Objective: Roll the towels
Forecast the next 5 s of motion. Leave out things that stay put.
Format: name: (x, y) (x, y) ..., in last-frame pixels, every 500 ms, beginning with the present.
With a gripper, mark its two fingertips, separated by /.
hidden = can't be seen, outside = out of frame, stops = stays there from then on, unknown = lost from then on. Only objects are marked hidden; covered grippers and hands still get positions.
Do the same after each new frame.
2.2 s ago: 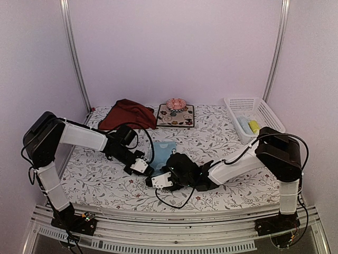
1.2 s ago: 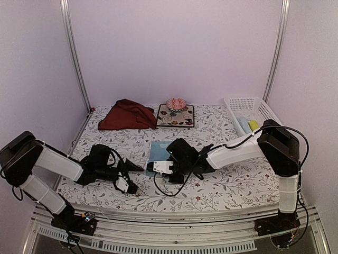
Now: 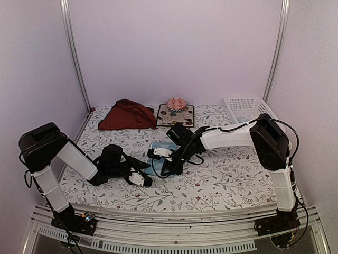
robot's left gripper: (150, 166)/(148, 173) (152, 169)/(151, 171) (150, 174)/(149, 175) (149, 173)/(149, 174) (149, 171)/(149, 172) (148, 170)/(148, 170) (148, 170)/(148, 170) (148, 170)/(148, 170) (148, 169)/(147, 173) (141, 155)/(140, 164) (136, 160)/(134, 172)
robot's right gripper: (162, 175)/(162, 173) (163, 176)/(164, 173) (168, 177)/(170, 168) (176, 172)/(178, 159) (166, 182)/(166, 167) (166, 181)/(165, 168) (165, 180)/(164, 168) (164, 175)/(164, 169) (164, 170)/(164, 168) (163, 170)/(163, 168) (161, 168)/(162, 167)

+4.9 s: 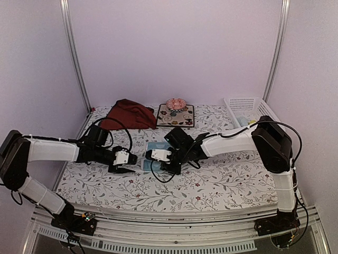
robot's left gripper: (136, 159)/(134, 171) (143, 158)/(141, 170) (147, 162)/(145, 172) (148, 163)/(148, 163) (150, 166)/(150, 167) (151, 168)/(150, 169) (150, 165)/(150, 165) (150, 164)/(150, 164) (150, 164)/(150, 164) (150, 163)/(150, 164) (143, 157)/(141, 165)
robot's right gripper: (162, 169)/(162, 168) (161, 166)/(161, 165) (162, 167)/(162, 166) (162, 167)/(162, 165) (167, 171)/(169, 162) (173, 176)/(175, 162) (166, 175)/(165, 160) (165, 173)/(164, 159) (165, 169)/(164, 160) (165, 164)/(165, 162) (162, 163)/(163, 161)

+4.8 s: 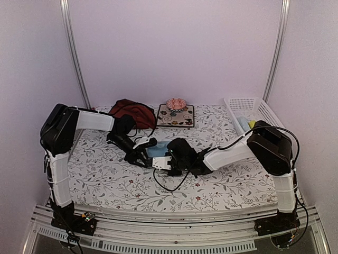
robot's left gripper: (148, 162)/(147, 167) (137, 158)/(135, 169) (139, 163)/(137, 175) (146, 163)/(144, 174) (147, 163)/(146, 171) (149, 164)/(149, 166) stops
robot's right gripper: (164, 163)/(164, 161) (162, 165)/(162, 163) (160, 165)/(160, 164) (158, 169)/(159, 168) (159, 172)/(159, 171) (160, 172)/(161, 169) (171, 170)/(173, 160) (175, 180)/(176, 167) (166, 175)/(166, 160) (165, 173)/(164, 158) (164, 165)/(164, 160)

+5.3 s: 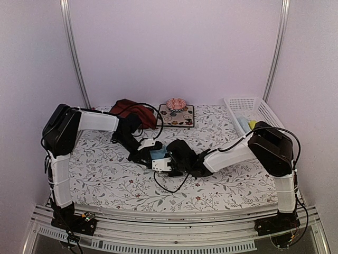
blue patterned towel: (159, 158) (155, 160) (152, 161) (153, 161) (154, 161) (156, 160) (158, 159) (160, 158) (163, 156) (165, 153) (164, 151)
robot's left gripper: (150, 163)/(149, 167) (137, 153)/(136, 164) (134, 164)/(132, 176) (142, 160)/(141, 173) (145, 163)/(143, 173) (147, 165)/(146, 167) (149, 165)/(149, 167) (153, 161)/(153, 163) (158, 158)/(158, 159) (161, 155)/(161, 156) (159, 153)/(159, 153)
robot's right gripper: (164, 163)/(164, 161) (161, 165)/(161, 163) (155, 167)/(155, 165) (155, 167)/(156, 165) (156, 169)/(156, 167) (157, 170)/(157, 165) (170, 169)/(172, 157) (177, 159)/(188, 144) (181, 159)/(198, 151) (169, 151)/(184, 153) (168, 152)/(178, 160)

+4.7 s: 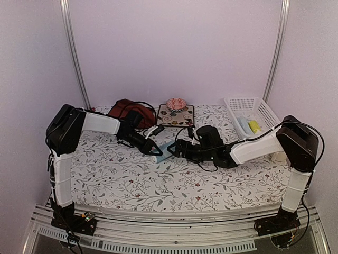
blue patterned towel: (165, 152) (164, 150) (164, 150) (162, 151) (162, 150) (161, 149) (161, 148) (178, 127) (223, 98) (249, 107) (244, 121)
robot's left gripper: (160, 154)/(161, 154) (160, 153)/(160, 153) (160, 152)/(161, 152) (161, 152)/(161, 152) (159, 151)/(160, 151) (158, 152)/(160, 151) (154, 148)/(157, 147) (142, 129)/(145, 130) (141, 139)/(144, 140) (141, 143)/(144, 143) (141, 146)/(144, 146)
robot's right gripper: (167, 150)/(181, 155) (169, 153)/(178, 161) (163, 149)/(171, 157) (160, 146)/(167, 155) (158, 145)/(164, 152) (159, 147)/(162, 150) (160, 147)/(162, 150) (174, 128)/(177, 130) (218, 98)/(221, 99) (248, 106)/(251, 106) (242, 120)/(245, 120)

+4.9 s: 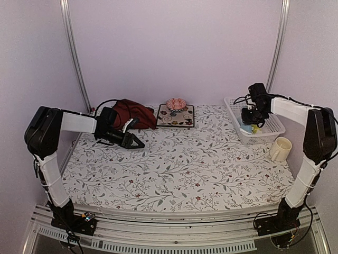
blue patterned towel: (247, 122) (236, 120) (226, 119) (235, 121) (244, 124) (252, 127) (251, 126) (251, 127) (253, 129) (256, 129) (257, 131)
white plastic basket: (254, 120) (249, 122) (244, 124) stops
plain pale blue rolled towel: (245, 126) (238, 127) (232, 128) stops
yellow rolled towel: (255, 127) (249, 129) (243, 131) (243, 131) (242, 131) (242, 131) (242, 131) (242, 131) (243, 131) stops
robot's left gripper: (141, 146)/(144, 146) (142, 147)/(144, 148) (142, 152)/(145, 152) (143, 152)/(145, 152) (143, 153)/(145, 153) (143, 153)/(145, 153) (144, 155)/(146, 154) (144, 157)/(146, 157) stops
robot's right gripper: (243, 121)/(247, 121) (232, 120)/(235, 121) (222, 119)/(225, 119) (244, 112)/(246, 113) (250, 116)/(252, 118) (250, 128)/(252, 130) (250, 126)/(252, 128) (249, 125)/(251, 127) (251, 130)/(253, 132) (255, 131)/(257, 132) (253, 135)/(256, 137)

